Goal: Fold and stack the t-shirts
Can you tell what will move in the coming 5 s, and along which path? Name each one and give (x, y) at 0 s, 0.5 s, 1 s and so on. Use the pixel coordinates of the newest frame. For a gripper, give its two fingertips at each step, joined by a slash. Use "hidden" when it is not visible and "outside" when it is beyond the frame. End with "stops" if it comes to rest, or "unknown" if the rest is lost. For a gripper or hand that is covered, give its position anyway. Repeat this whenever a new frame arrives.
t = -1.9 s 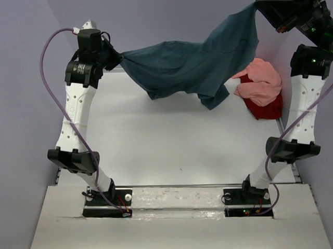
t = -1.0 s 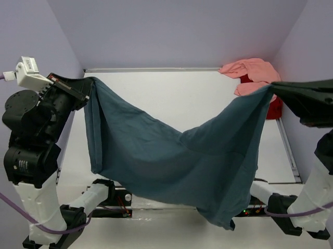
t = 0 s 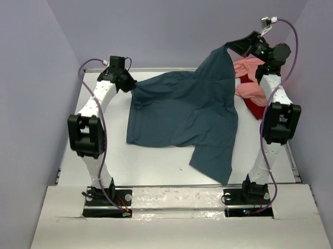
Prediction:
teal t-shirt: (191, 114) (188, 115) (187, 116) (186, 116) (185, 114) (184, 116) (185, 115) (185, 115) (185, 116) (184, 119) (185, 120)
robot's left gripper: (135, 86)/(135, 86) (140, 66)/(140, 66) (141, 72)/(141, 72) (132, 73)/(132, 73) (130, 73)/(130, 73) (130, 75)/(130, 75) (130, 78)/(130, 78) (130, 77)/(130, 77) (130, 78)/(130, 78) (130, 80)/(130, 80) (132, 84)/(132, 84)
robot's right gripper: (226, 42)/(226, 42) (218, 60)/(218, 60) (219, 58)/(219, 58) (223, 63)/(223, 63) (229, 56)/(229, 56) (225, 68)/(225, 68) (228, 58)/(228, 58) (231, 59)/(231, 59) (232, 75)/(232, 75) (231, 79)/(231, 79) (230, 88)/(230, 88)

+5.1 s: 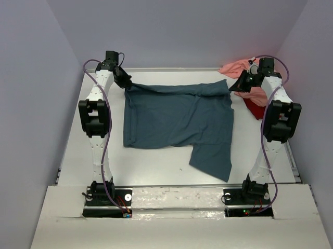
robot's left gripper: (132, 85)/(132, 85) (132, 90)/(132, 90) (128, 92)/(128, 92) (126, 94)/(126, 94) (125, 100)/(134, 92) (119, 94)/(128, 85) (117, 93)/(126, 84) (116, 93)/(126, 85) (117, 93)/(126, 85) (121, 99)/(129, 92) (127, 102)/(133, 97)
robot's right gripper: (230, 89)/(230, 89) (231, 92)/(231, 92) (233, 97)/(233, 97) (233, 99)/(233, 99) (228, 99)/(236, 103) (227, 83)/(234, 87) (223, 82)/(229, 86) (215, 85)/(218, 87) (217, 86)/(217, 86) (219, 84)/(219, 84) (220, 84)/(220, 84)

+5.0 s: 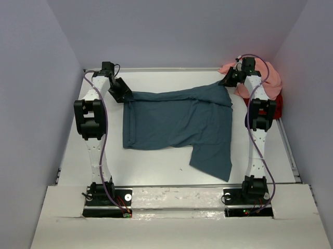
robot's left gripper: (127, 102)/(133, 97) (126, 97)/(127, 97) (126, 89)/(126, 89) (128, 99)/(129, 98) (125, 109)/(134, 103) (131, 106)/(140, 98) (135, 102)/(146, 99) (132, 108)/(138, 107) (135, 114)/(143, 113) (133, 117)/(140, 117) (132, 117)/(137, 117)
robot's right gripper: (220, 84)/(220, 84) (221, 84)/(221, 84) (223, 82)/(223, 82) (224, 82)/(224, 82) (225, 82)/(225, 82) stops

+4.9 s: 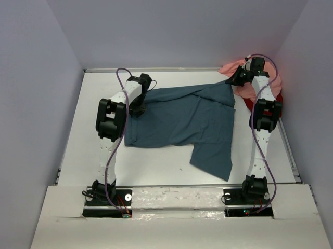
robot's left gripper: (132, 117)/(137, 117) (132, 117)/(135, 117) (122, 116)/(126, 116) (112, 114)/(115, 114) (119, 107)/(124, 107) (130, 125)/(134, 125) (137, 126)/(137, 126) (139, 133)/(139, 133) (129, 135)/(129, 135) (113, 132)/(113, 132) (124, 131)/(124, 131)

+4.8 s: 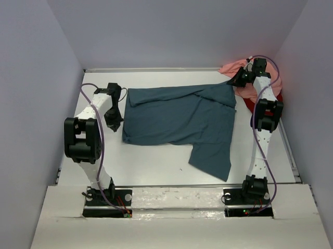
robot's left gripper: (116, 131)/(116, 131) (134, 134)/(134, 134) (135, 141)/(135, 141) (141, 129)/(141, 129) (138, 137)/(138, 137) (121, 138)/(121, 138) (113, 129)/(113, 129) (118, 101)/(118, 101) (126, 91)/(126, 91) (128, 93)/(135, 89) (129, 94)/(135, 90)
robot's right gripper: (228, 83)/(228, 83) (228, 83)/(228, 83) (228, 83)/(228, 83) (228, 83)/(228, 83) (229, 83)/(229, 83) (229, 83)/(229, 83) (229, 83)/(229, 83) (230, 78)/(230, 78) (228, 77)/(235, 82) (210, 77)/(218, 80) (210, 79)/(219, 82)

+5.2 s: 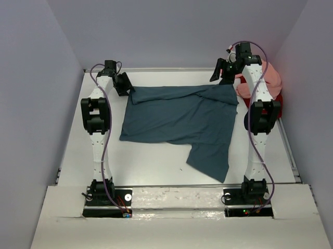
robot's left gripper: (129, 94)/(135, 90) (130, 91)/(135, 87) (133, 89)/(134, 88) stops
robot's right gripper: (211, 81)/(219, 83) (212, 87)/(220, 90) (211, 89)/(219, 92) (210, 94)/(218, 97) (209, 91)/(218, 94) (208, 87)/(216, 89) (209, 87)/(214, 89) (210, 90)/(211, 90) (209, 91)/(209, 91) (208, 89)/(208, 89) (205, 102)/(205, 102)

